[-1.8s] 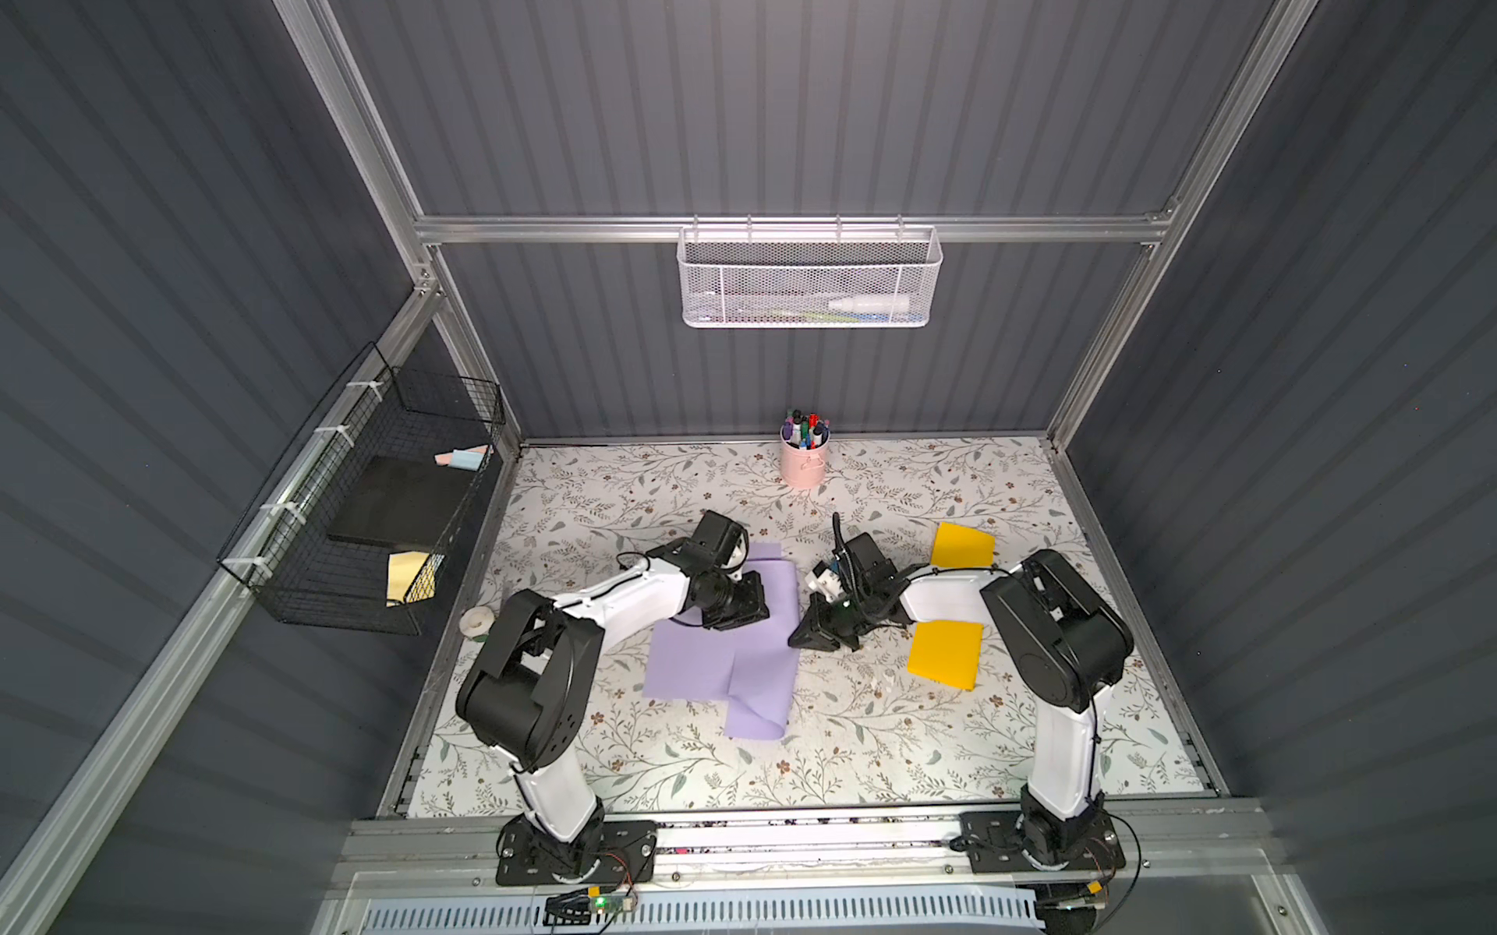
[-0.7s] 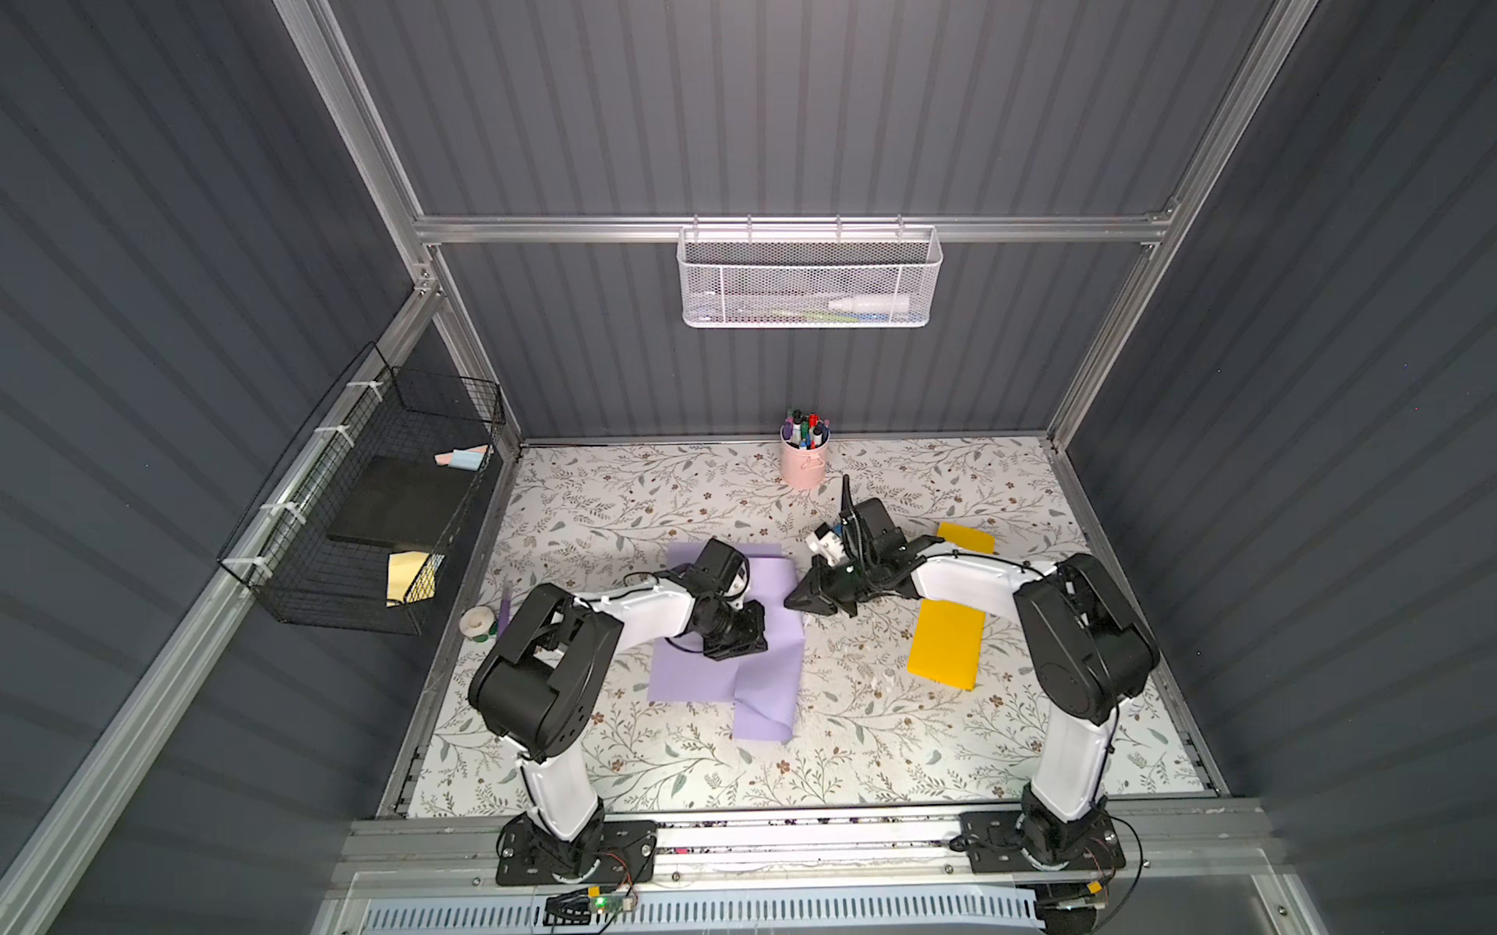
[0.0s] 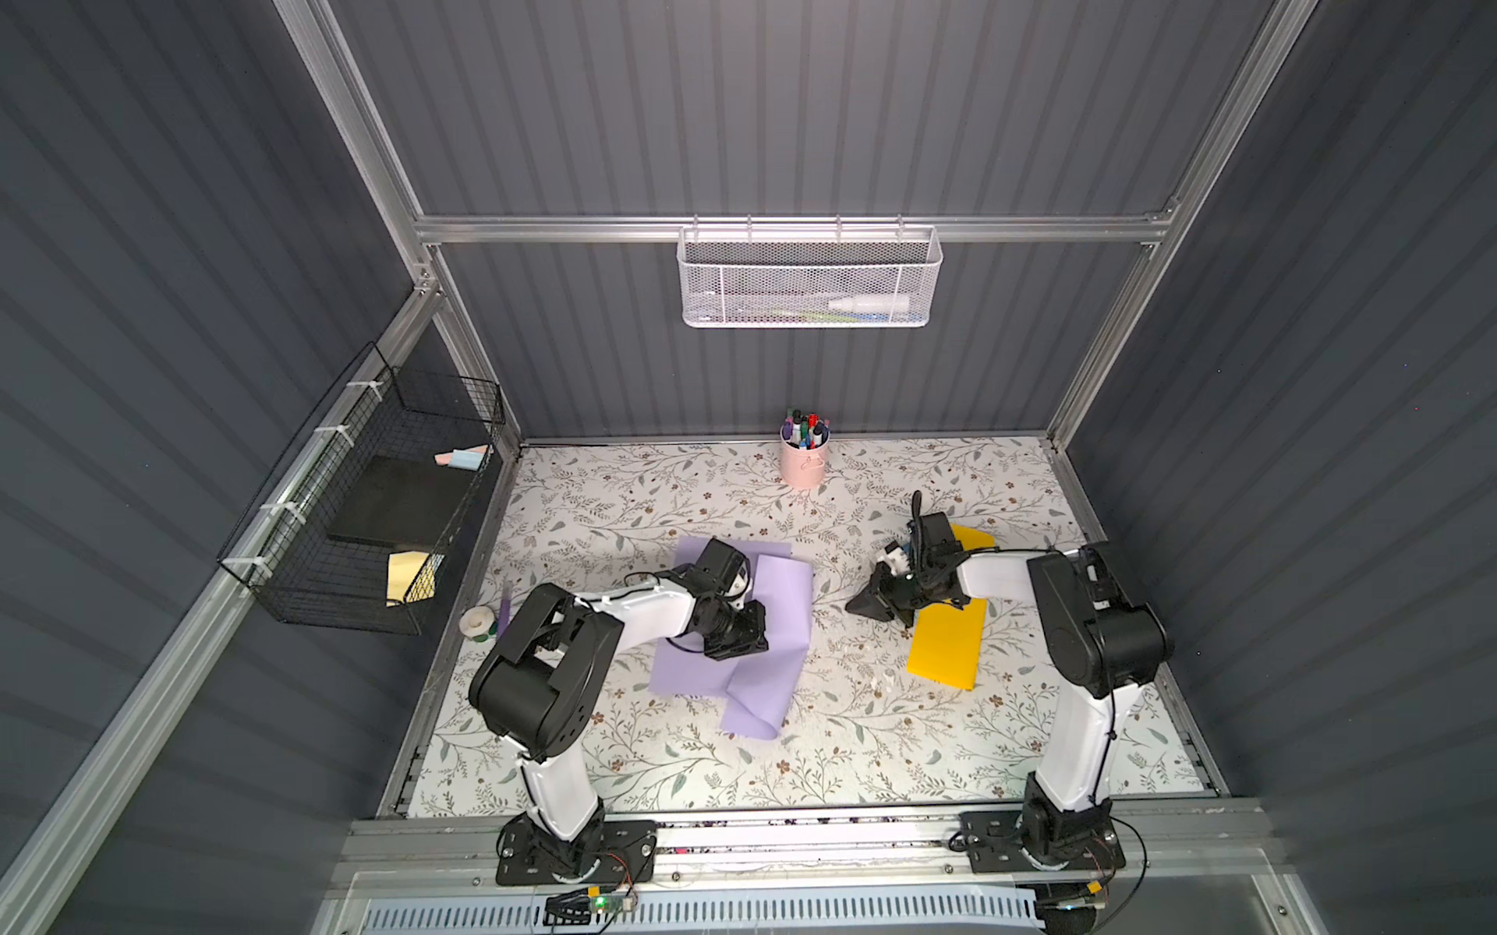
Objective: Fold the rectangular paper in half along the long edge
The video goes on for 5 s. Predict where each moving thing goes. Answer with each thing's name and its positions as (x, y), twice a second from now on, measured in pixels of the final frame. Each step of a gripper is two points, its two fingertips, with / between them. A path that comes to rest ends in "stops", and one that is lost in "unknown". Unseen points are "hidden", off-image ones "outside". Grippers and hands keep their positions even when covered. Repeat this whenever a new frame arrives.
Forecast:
robot's right gripper: (846, 610)/(846, 611) (781, 608)/(782, 608) (798, 622)/(798, 622) (809, 594)/(810, 595) (829, 576)/(829, 576) (799, 609)/(800, 609) (797, 647)/(798, 647) (819, 627)/(820, 627) (801, 607)/(801, 607) (821, 613)/(822, 614) (806, 622)/(806, 622)

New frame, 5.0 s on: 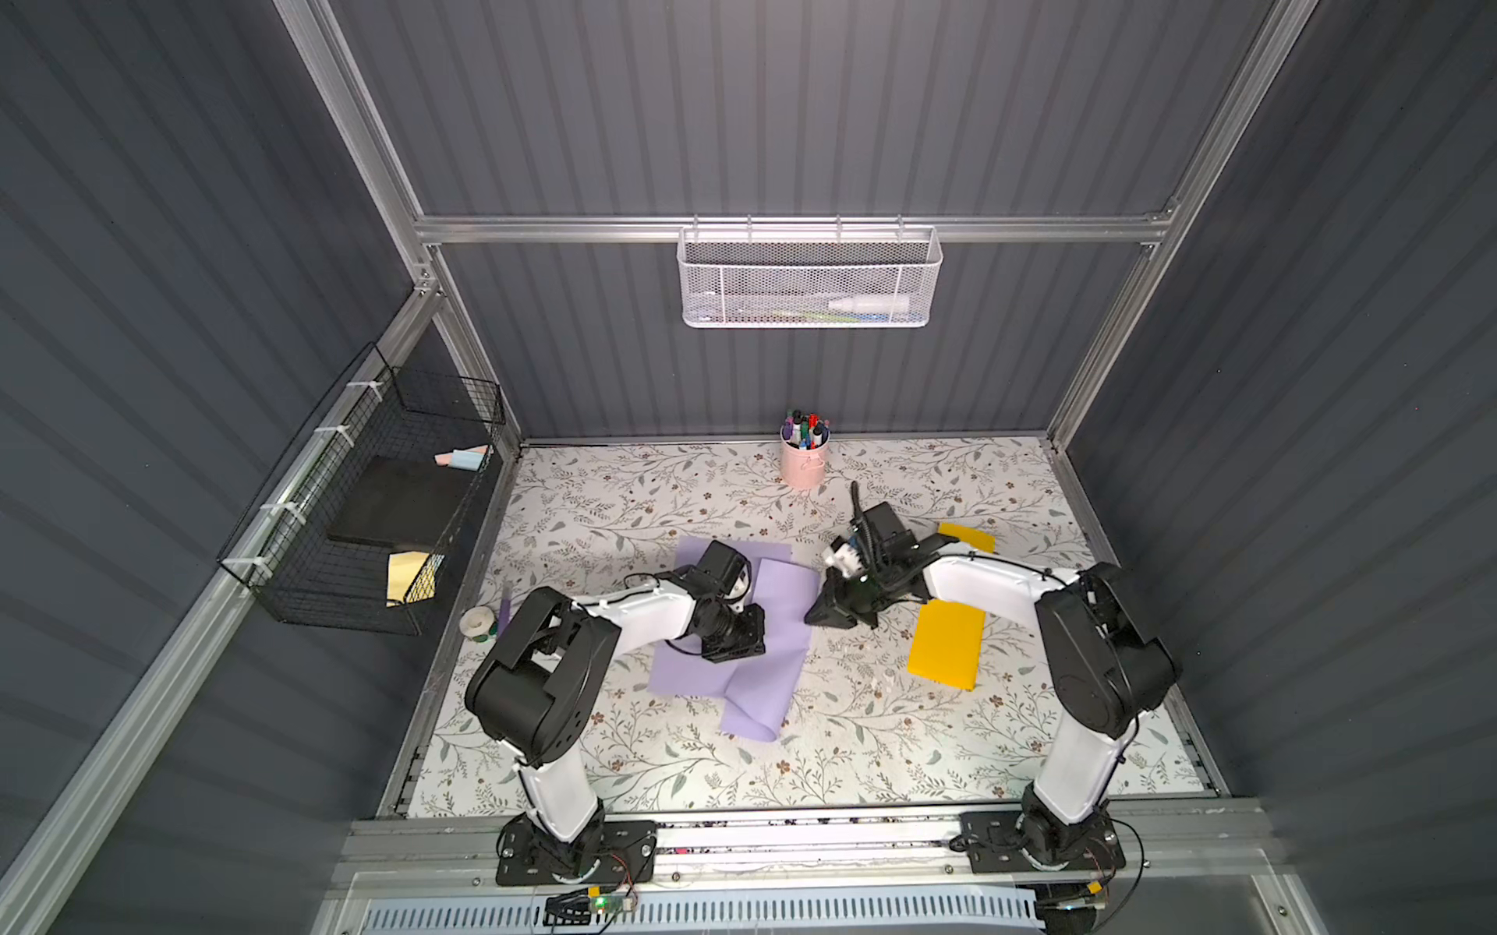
robot's right gripper: (806, 622)/(806, 623) (778, 679)/(778, 679) (815, 712)/(816, 713) (771, 687)/(772, 687) (810, 743)/(811, 743) (798, 703)/(798, 703) (793, 731)/(794, 731) (833, 738)/(834, 739) (781, 734)/(781, 734) (823, 757)/(824, 758) (781, 671)/(782, 671)

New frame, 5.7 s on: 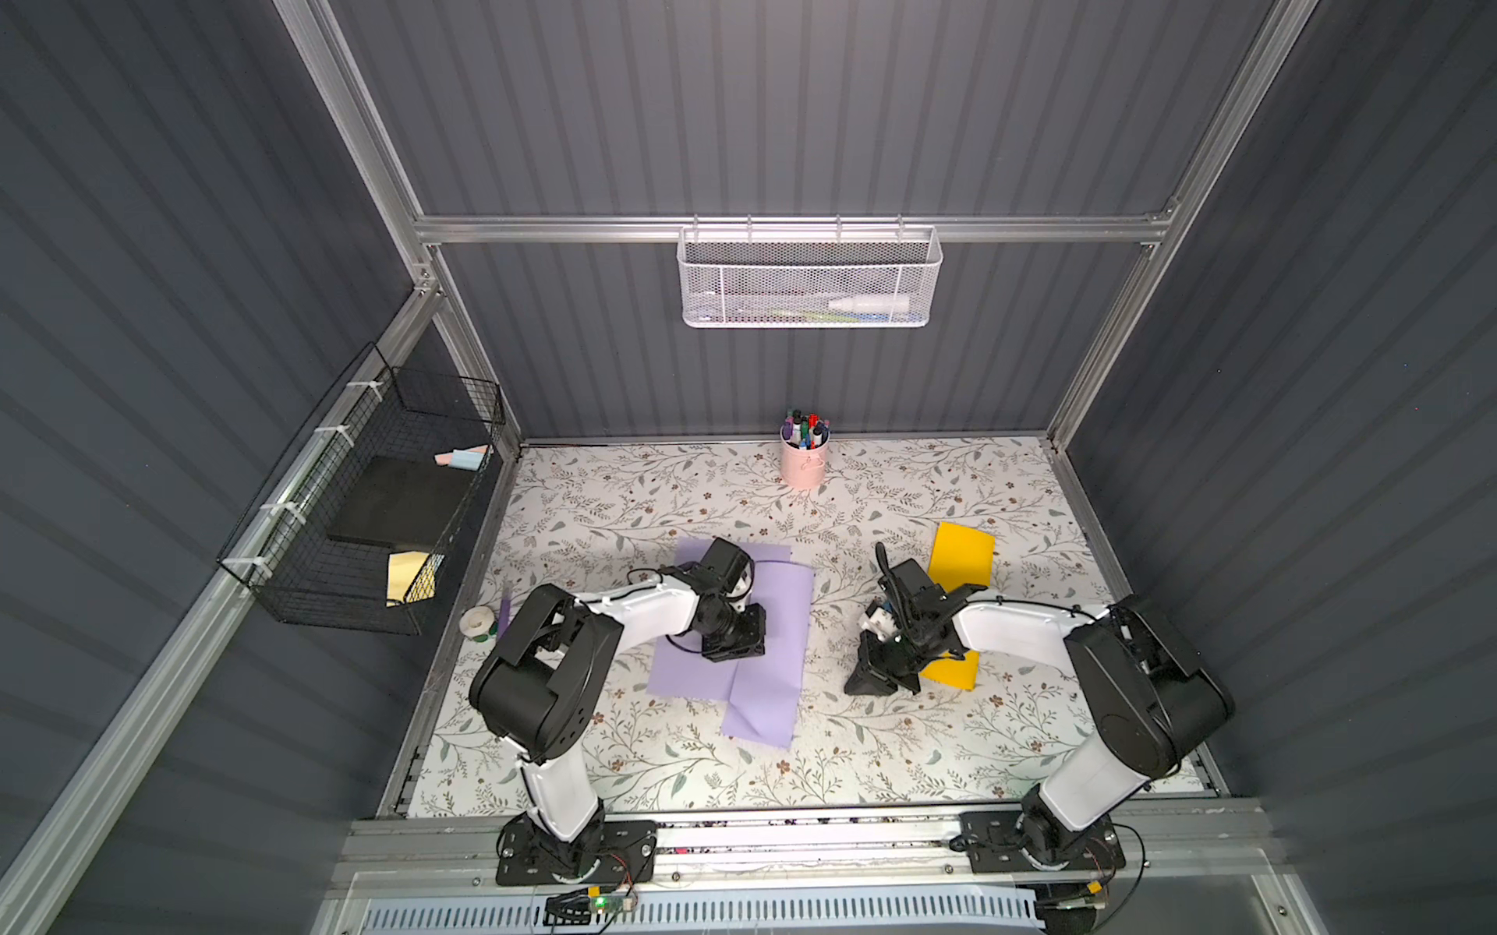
pre-folded purple paper: (772, 652) (772, 652) (772, 652) (771, 652) (770, 652) (768, 652) (769, 652) (770, 652) (770, 652) (770, 655) (815, 623)
robot's left gripper: (760, 651)/(761, 651) (760, 651)/(761, 651) (760, 651)/(761, 651) (760, 651)/(761, 651) (760, 651)/(761, 651) (760, 651)/(761, 651) (760, 651)/(761, 651) (760, 651)/(761, 651) (760, 651)/(760, 651) (759, 651)/(760, 651) (740, 591)/(791, 580)
robot's right gripper: (845, 691)/(846, 691) (787, 670)/(788, 670) (845, 670)/(846, 671) (791, 611)/(807, 624) (792, 622)/(792, 622) (790, 591)/(798, 597) (790, 579)/(805, 590) (778, 631)/(793, 641) (785, 674)/(786, 675) (789, 674)/(790, 674) (822, 647)/(822, 647)

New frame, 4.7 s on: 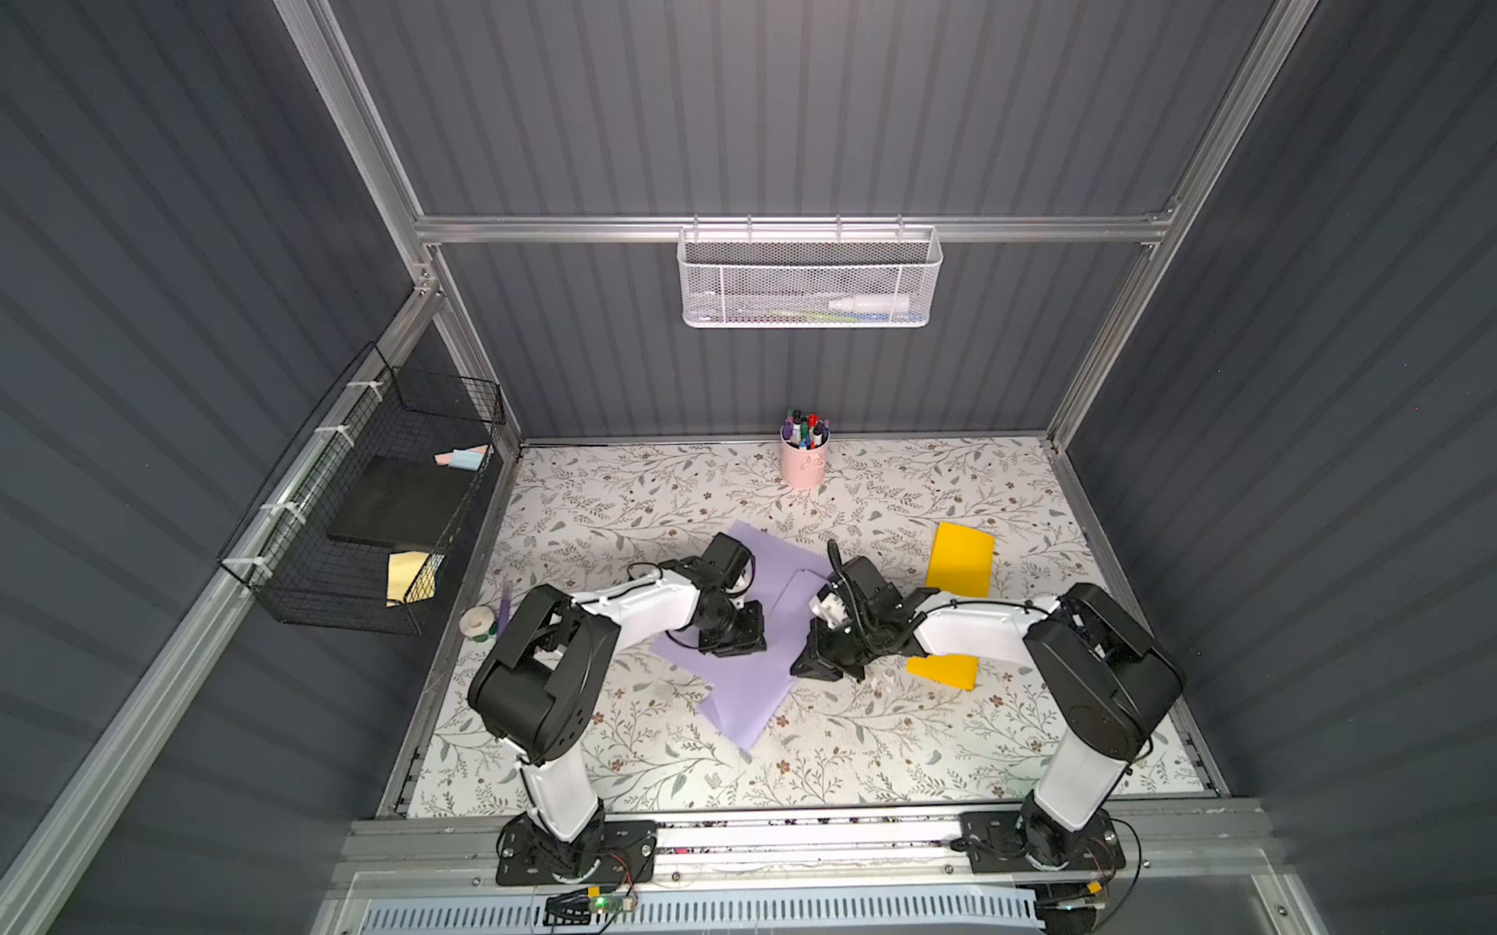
pre-folded purple paper: (770, 657) (844, 601) (903, 601) (931, 615) stops
robot's left gripper: (750, 648)/(764, 645) (734, 562)/(784, 550) (724, 574)/(772, 561) (723, 586)/(768, 573) (701, 581)/(705, 580) (689, 616)/(690, 616) (680, 629)/(680, 628) (681, 655)/(682, 655) (719, 618)/(720, 618) (733, 628)/(734, 627) (737, 627)/(738, 626)
robot's right gripper: (792, 673)/(793, 673) (867, 606)/(868, 607) (920, 563)/(921, 563) (946, 639)/(966, 661) (888, 586)/(903, 597) (790, 638)/(803, 642) (789, 633)/(808, 637) (788, 618)/(808, 623) (784, 619)/(804, 626) (776, 617)/(796, 625) (752, 601)/(769, 610)

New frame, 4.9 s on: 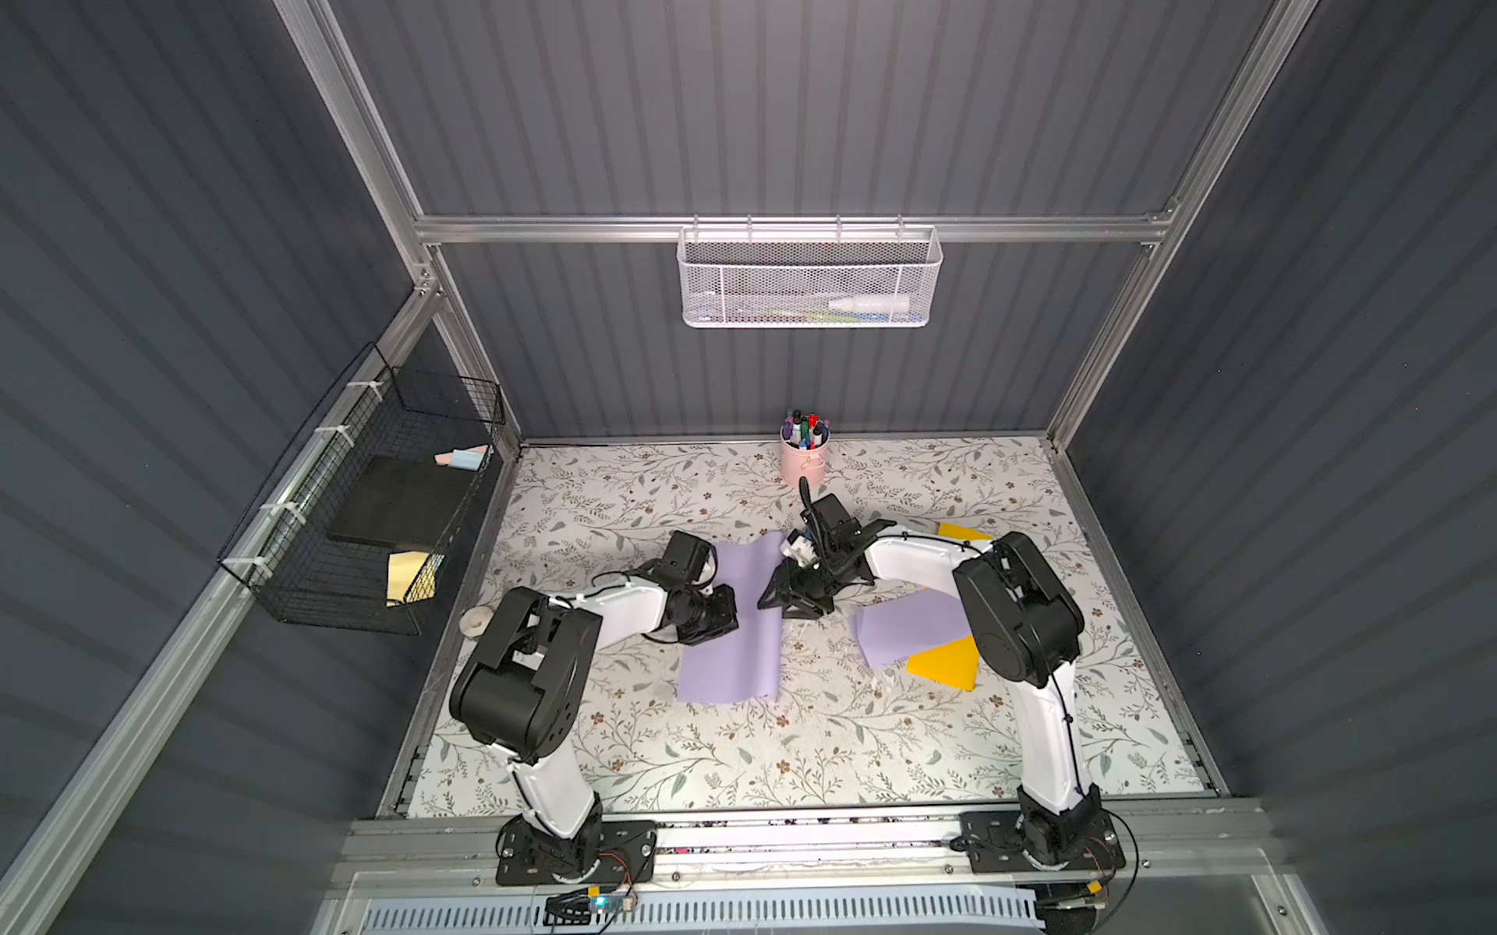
rectangular purple paper sheet: (737, 619) (739, 617) (745, 621) (749, 623) (753, 622) (755, 625) (793, 619) (788, 634) (784, 639) stops
robot's left gripper: (737, 627)/(738, 626) (737, 627)/(738, 626) (738, 627)/(739, 627) (741, 628)/(741, 627) (741, 628)/(741, 628) (741, 627)/(742, 627) (719, 598)/(732, 595) (739, 638)/(740, 638) (734, 650)/(735, 649) stops
robot's right gripper: (757, 607)/(775, 616) (745, 570)/(760, 580) (770, 599)/(785, 608) (788, 640)/(799, 644) (796, 631)/(801, 633) (801, 627)/(802, 628) (836, 614)/(837, 614) (836, 634)/(837, 635) (832, 628)/(833, 629) (826, 628)/(827, 628) (770, 632)/(771, 632)

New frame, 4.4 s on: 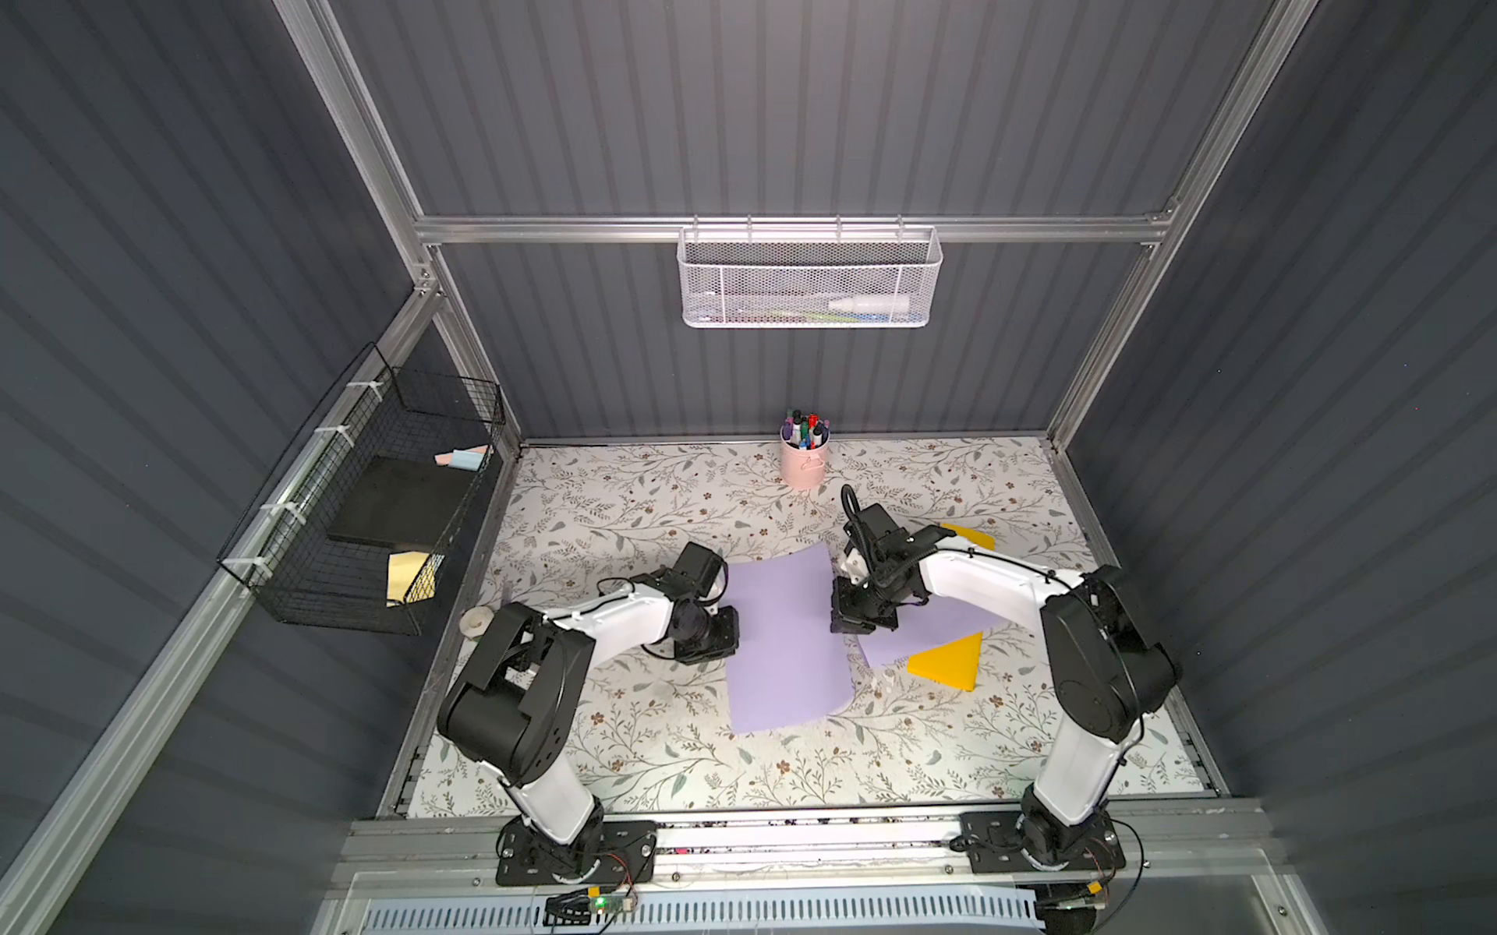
rectangular purple paper sheet: (784, 640) (774, 641) (765, 642) (757, 643) (753, 640) stops
robot's left gripper: (733, 651)/(734, 651) (733, 651)/(734, 651) (733, 651)/(734, 651) (729, 650)/(730, 649) (718, 661)/(719, 660) (720, 661)/(720, 661) (718, 662)/(719, 661) (713, 662)/(714, 661) (715, 638)/(716, 638) (703, 623)/(704, 623) (712, 621)/(713, 621)
robot's right gripper: (831, 630)/(832, 630) (781, 629)/(782, 629) (749, 646)/(749, 646) (743, 651)/(744, 651) (734, 645)/(734, 645) (735, 645)/(736, 645) (727, 643)/(727, 643) (711, 640)/(730, 645) (724, 645)/(727, 646) stops

